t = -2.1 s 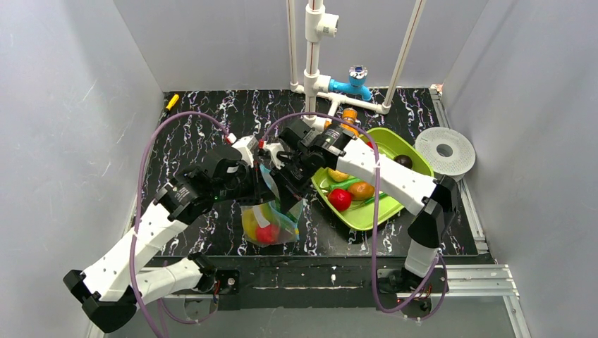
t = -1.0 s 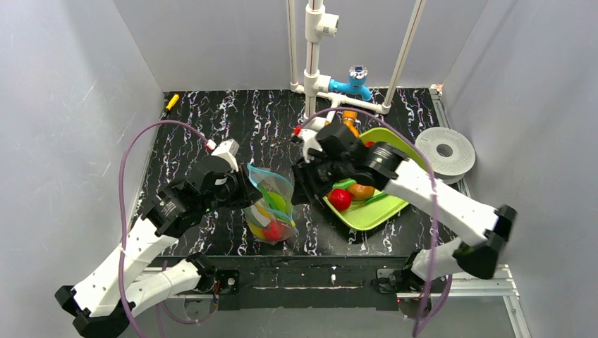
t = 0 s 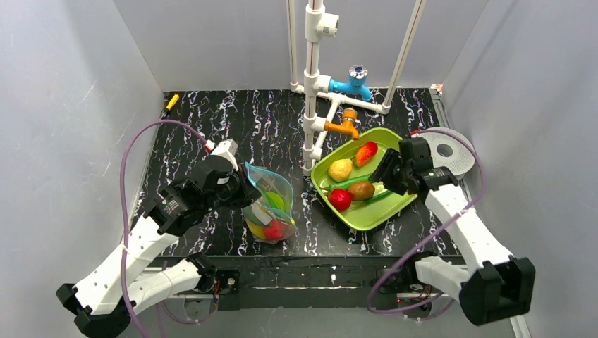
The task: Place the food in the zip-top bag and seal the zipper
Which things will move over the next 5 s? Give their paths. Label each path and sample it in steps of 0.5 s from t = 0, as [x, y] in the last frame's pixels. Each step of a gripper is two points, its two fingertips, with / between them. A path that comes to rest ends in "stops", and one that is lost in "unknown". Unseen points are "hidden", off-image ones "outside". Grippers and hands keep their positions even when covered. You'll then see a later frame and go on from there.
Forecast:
brown potato: [361, 190] [361, 190] [361, 190] [361, 190] [365, 188] [367, 184] [367, 180] [352, 174] [316, 174] [281, 180] [278, 192]
robot's right gripper: [370, 177]/[384, 185] [362, 175]/[376, 189] [356, 184]/[373, 200] [349, 188]/[364, 201] [354, 179]/[371, 192] [355, 183]/[371, 194] [357, 180]/[370, 186] [341, 190]/[353, 191] [298, 193]/[309, 187] [273, 197]/[286, 189] [269, 204]/[289, 190]

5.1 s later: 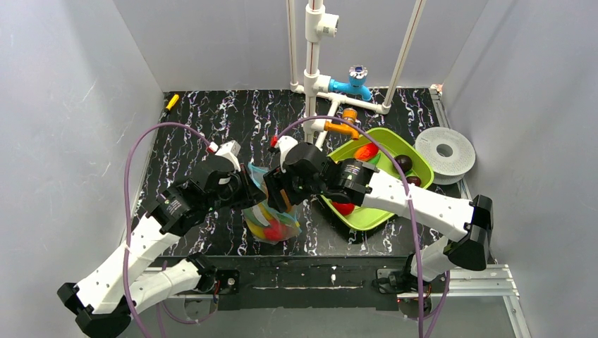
clear zip-top bag with blue zipper: [270, 207] [270, 207] [268, 206] [265, 205] [266, 208] [274, 206] [278, 209] stops
brown potato: [278, 194] [272, 194] [271, 194] [268, 193] [258, 193] [254, 195] [256, 198] hidden hidden hidden hidden
robot's left gripper: [265, 195]/[265, 195] [265, 194]/[265, 194] [261, 193]/[261, 193] [255, 193]/[255, 193] [241, 192]/[258, 190] [243, 177]/[262, 202] [289, 175]/[295, 208] [292, 183]/[294, 209] [285, 196]/[285, 196] stops
robot's right gripper: [269, 203]/[288, 190] [277, 201]/[298, 186] [291, 238]/[303, 221] [294, 212]/[294, 211] [293, 198]/[293, 197] [295, 192]/[296, 191] [295, 204]/[296, 203] [297, 204]/[298, 203] [297, 206]/[300, 194] [302, 211]/[313, 192] [299, 198]/[299, 197]

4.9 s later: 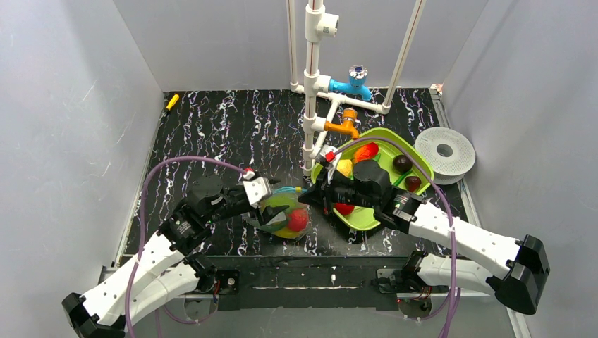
brown potato: hidden [255, 201] [255, 199] [256, 199] [256, 199] [255, 200] [256, 201] [255, 206] [251, 222] [251, 231] [255, 232]
robot's left gripper: [280, 182]/[288, 204] [303, 182]/[304, 202] [305, 194]/[305, 199] [303, 193]/[303, 198] [302, 196]/[302, 197] [302, 192]/[303, 200] [304, 198]/[304, 198] [295, 192]/[295, 192] [270, 203]/[270, 203] [265, 207]/[265, 208] [259, 214]/[259, 215]
robot's right gripper: [298, 198]/[298, 198] [301, 200]/[301, 200] [302, 202]/[302, 202] [302, 202]/[302, 202] [302, 203]/[302, 202] [300, 202]/[300, 202] [302, 201]/[302, 201] [307, 193]/[307, 193] [308, 190]/[308, 190] [315, 186]/[315, 186] [317, 182]/[317, 182]

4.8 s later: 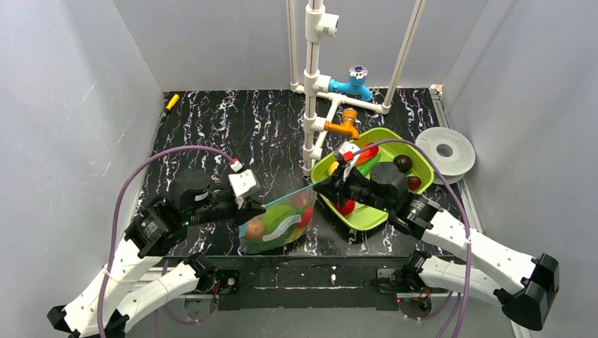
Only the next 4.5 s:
clear zip-top bag with blue zipper: [278, 222] [280, 224] [280, 223] [286, 218] [285, 216] [266, 214] [254, 209] [248, 205] [242, 201] [239, 199]
brown potato: [253, 229] [257, 235] [258, 235] [268, 230] [267, 229] [256, 233] [248, 230] [241, 225] [234, 220] [230, 218]
robot's left gripper: [264, 208]/[265, 208] [258, 216]/[258, 216] [244, 225]/[245, 225] [232, 225]/[237, 232] [216, 193]/[236, 206] [192, 186]/[220, 200] [175, 194]/[203, 209] [157, 194]/[186, 208] [164, 185]/[194, 198] [168, 162]/[201, 176]
robot's right gripper: [315, 185]/[315, 185] [318, 182]/[318, 182] [320, 181]/[320, 181] [324, 179]/[324, 179] [314, 180]/[314, 180] [276, 163]/[276, 163] [249, 153]/[249, 153] [238, 170]/[257, 149] [296, 169]/[322, 146] [408, 147]/[445, 139]

